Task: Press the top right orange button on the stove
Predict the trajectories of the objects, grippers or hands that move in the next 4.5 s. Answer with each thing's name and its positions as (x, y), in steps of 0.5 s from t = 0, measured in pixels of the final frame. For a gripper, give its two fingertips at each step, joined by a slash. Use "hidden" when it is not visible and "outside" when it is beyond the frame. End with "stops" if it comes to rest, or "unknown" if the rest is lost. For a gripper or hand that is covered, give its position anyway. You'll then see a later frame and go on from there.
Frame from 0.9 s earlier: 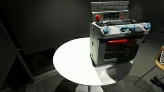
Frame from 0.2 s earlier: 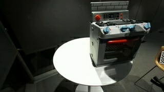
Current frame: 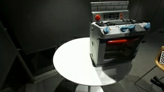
black robot gripper: outside (156, 21)/(163, 21) (142, 10)/(153, 9) (136, 11)/(147, 10) (130, 12)/(141, 11) (126, 13)/(136, 12) (123, 13)/(134, 13) (123, 14)/(133, 13) (125, 14)/(136, 14) (127, 15)/(138, 14)

